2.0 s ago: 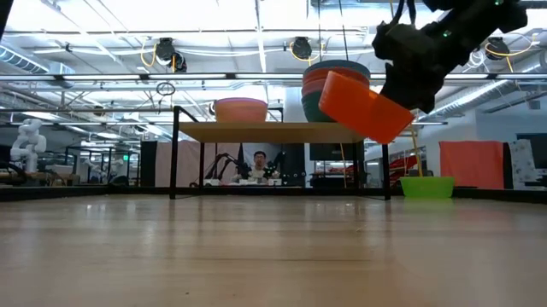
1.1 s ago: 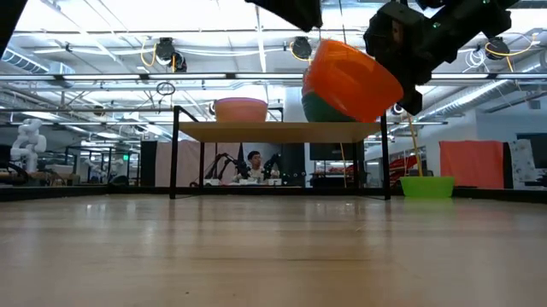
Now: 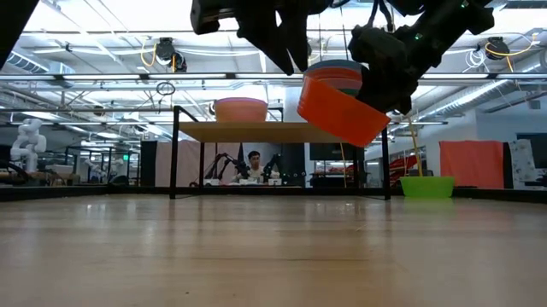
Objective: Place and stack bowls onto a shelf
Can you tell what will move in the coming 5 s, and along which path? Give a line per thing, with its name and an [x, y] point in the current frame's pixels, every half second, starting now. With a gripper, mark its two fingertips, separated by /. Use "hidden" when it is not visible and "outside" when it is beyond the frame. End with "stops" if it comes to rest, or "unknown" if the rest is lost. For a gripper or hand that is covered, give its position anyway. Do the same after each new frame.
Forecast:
orange plastic bowl: [344, 111] [347, 108] [349, 106] [349, 103] [344, 97] [343, 96] [345, 99] [342, 102] [321, 107] [300, 107] [276, 94]
robot's left gripper: [302, 72]/[290, 75] [304, 71]/[291, 75] [327, 55]/[315, 61] [325, 52]/[312, 57] [313, 61]/[300, 64] [313, 64]/[301, 66] [311, 78]/[299, 79] [301, 84]/[300, 84] [295, 86]/[294, 86] [278, 87]/[278, 87] [264, 16]/[264, 16]
robot's right gripper: [349, 120]/[349, 120] [349, 118]/[349, 118] [348, 117]/[348, 117] [348, 116]/[348, 116] [342, 110]/[342, 110] [338, 102]/[338, 102] [341, 104]/[341, 104] [339, 101]/[339, 101] [337, 95]/[337, 97] [352, 21]/[349, 34] outside

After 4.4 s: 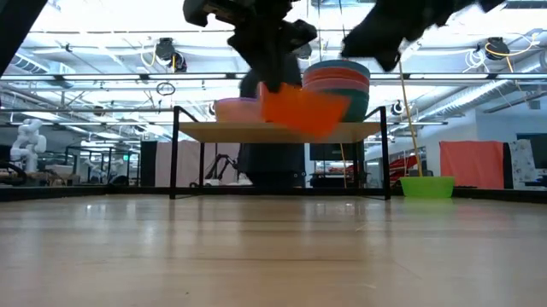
orange plastic bowl: [304, 110] [281, 96] [257, 83] [239, 78] [241, 104] [242, 110] stops
robot's left gripper: [277, 91]/[277, 91] [269, 28]/[269, 28] [253, 36]/[253, 36] [252, 64]/[252, 64] [254, 92]/[254, 92] [253, 86]/[255, 85] [247, 42]/[250, 39] [245, 12]/[247, 7] [245, 10]/[247, 4] [238, 11]/[240, 6] [238, 11]/[241, 6]
robot's right gripper: [346, 44]/[344, 55] outside outside outside outside outside [394, 42]/[396, 46] [405, 66]/[411, 66] [411, 116]/[417, 118] [423, 146]/[427, 148] [418, 161]/[423, 162]

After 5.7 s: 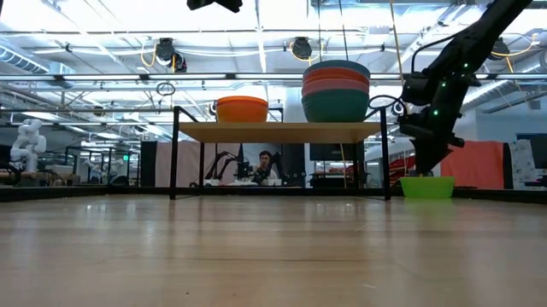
translucent lime green bowl: [427, 188] [427, 188] [427, 188] [433, 176] [439, 165] [463, 130] [483, 104] [459, 81] [423, 64] [392, 62] [398, 56]
robot's left gripper: [238, 11]/[241, 6] [238, 11]/[241, 6] [238, 11]/[241, 5] [238, 6]/[241, 1] [238, 7]/[241, 1] [235, 9]/[237, 3] [223, 10]/[223, 4] outside [265, 20]/[265, 14] outside [309, 19]/[299, 17]
robot's right gripper: [417, 165]/[421, 165] [414, 170]/[417, 170] [409, 173]/[412, 174] [406, 179]/[407, 179] [423, 157]/[423, 157] [456, 115]/[456, 115] [489, 84]/[489, 84] [484, 54]/[484, 54] [476, 44]/[476, 44] [435, 46]/[435, 46] [458, 47]/[458, 47]

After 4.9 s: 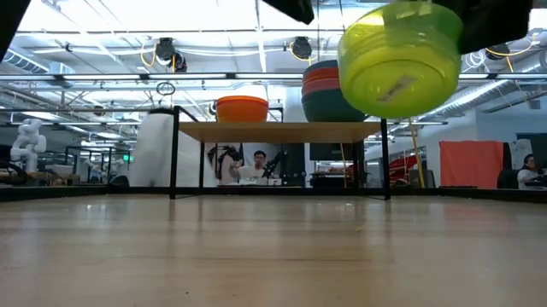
translucent lime green bowl: [400, 60] [390, 42] [393, 35] [403, 23] [416, 3] [424, 0] [421, 0] [420, 0] [384, 104] [407, 39] [413, 5]
robot's left gripper: [307, 21]/[299, 18] [323, 7]/[313, 7] outside outside outside outside outside outside outside [302, 30]/[293, 28] outside
robot's right gripper: [453, 45]/[453, 45] [448, 31]/[448, 31] [454, 25]/[454, 25] [469, 12]/[469, 12] outside outside outside outside [429, 81]/[429, 81] [460, 42]/[460, 42] outside

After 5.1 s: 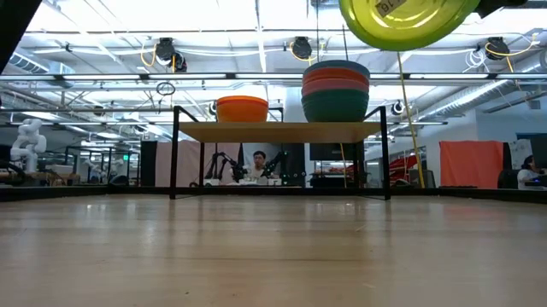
translucent lime green bowl: [414, 0] [424, 0] hidden hidden hidden hidden hidden [351, 25] [324, 9] [304, 24] [302, 48]
robot's left gripper: outside outside outside outside outside outside outside outside [254, 19]/[253, 14] [231, 33]/[231, 29] [235, 15]/[239, 10]
robot's right gripper: outside outside outside outside outside outside outside outside outside outside [313, 41]/[313, 41]

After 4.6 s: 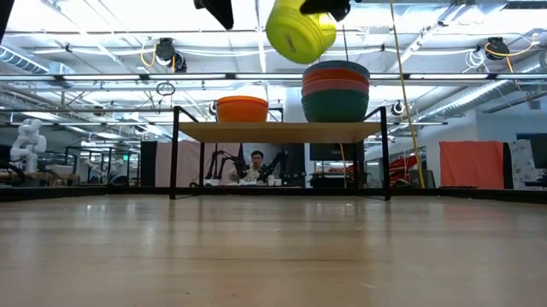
translucent lime green bowl: [301, 29] [302, 53] [302, 62] [299, 48] [302, 49] [303, 41] [301, 30] [293, 30] [279, 34] [248, 76] [243, 88]
robot's left gripper: [230, 30]/[231, 26] [239, 13]/[244, 7] [248, 17]/[254, 11] [261, 32]/[268, 26] [269, 43]/[275, 38] [269, 43]/[270, 42] [272, 42]/[272, 42] [273, 36]/[273, 36] [259, 39]/[259, 39] [232, 70]/[232, 70] [222, 85]/[223, 85]
robot's right gripper: [305, 8]/[305, 8] [313, 48]/[313, 48] [313, 60]/[313, 60] [314, 47]/[314, 47] [319, 48]/[319, 48] [307, 23]/[307, 23] [301, 9]/[299, 13] outside outside outside outside

